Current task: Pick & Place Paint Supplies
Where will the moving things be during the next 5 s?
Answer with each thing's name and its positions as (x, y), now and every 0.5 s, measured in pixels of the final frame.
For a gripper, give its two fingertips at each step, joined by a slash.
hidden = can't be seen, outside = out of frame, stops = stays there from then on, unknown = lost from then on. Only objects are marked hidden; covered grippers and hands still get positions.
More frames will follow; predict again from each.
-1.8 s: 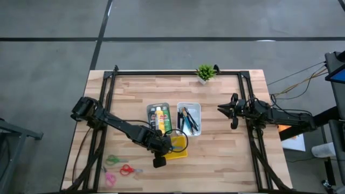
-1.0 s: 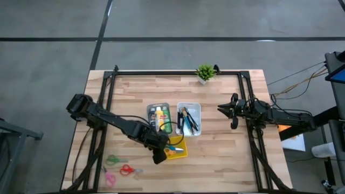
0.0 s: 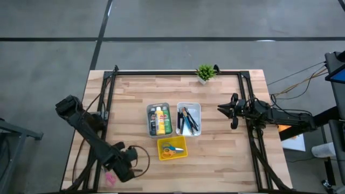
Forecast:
red scissors: (129, 170) (129, 170) (129, 170) (129, 170) (129, 168) (133, 164) (145, 154) (157, 147) (169, 148) stops
robot's left gripper: (129, 161)/(130, 164) (122, 165)/(123, 168) (124, 163)/(126, 165) (124, 163)/(126, 165) (125, 164)/(125, 164) (125, 163)/(125, 163) (135, 155)/(136, 155) (150, 144)/(151, 144) (162, 147)/(162, 147) (164, 143)/(164, 144) (162, 144)/(163, 144)

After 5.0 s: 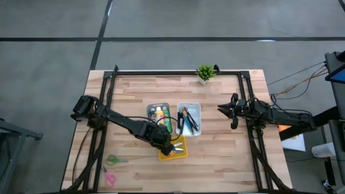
robot's left gripper: (162, 144)/(163, 144) (161, 143)/(164, 145) (152, 140)/(155, 142) (128, 143)/(132, 143) (116, 153)/(120, 152) (111, 155)/(114, 154) (111, 158)/(115, 157) (113, 154)/(116, 154) (114, 156)/(117, 156) (112, 157)/(115, 156) (119, 153)/(122, 153)

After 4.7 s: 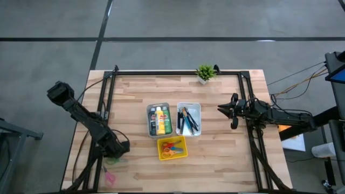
green scissors: (115, 160) (117, 158) (118, 156) hidden hidden hidden (172, 143) hidden hidden (174, 146) (174, 146)
robot's left gripper: (112, 157)/(116, 156) (123, 150)/(125, 150) (124, 150)/(125, 150) (129, 152)/(129, 152) (145, 146)/(145, 146) (159, 136)/(159, 136) (171, 144)/(171, 144) (173, 146)/(173, 146) (173, 144)/(173, 146) (163, 142)/(165, 143) (139, 147)/(142, 148)

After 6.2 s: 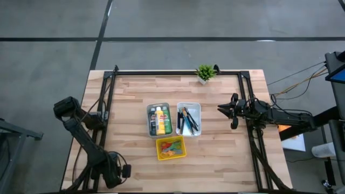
pink scissors: hidden hidden hidden hidden hidden hidden (145, 140) (154, 143) (162, 146) (168, 148) (168, 149)
robot's left gripper: (114, 178)/(116, 178) (114, 177)/(116, 177) (116, 178)/(116, 178) (117, 179)/(117, 179) (122, 174)/(122, 174) (137, 158)/(137, 159) (151, 144)/(151, 144) (161, 142)/(161, 143) (165, 148)/(165, 148) (163, 153)/(163, 153) (164, 153)/(164, 153)

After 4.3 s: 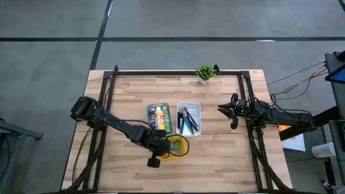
robot's left gripper: (164, 153)/(164, 153) (164, 153)/(164, 153) (165, 153)/(165, 154) (165, 152)/(165, 155) (167, 150)/(167, 153) (180, 132)/(180, 135) (178, 109)/(178, 109) (151, 98)/(151, 98) (128, 98)/(128, 98) (131, 101)/(131, 101) (136, 106)/(136, 106)

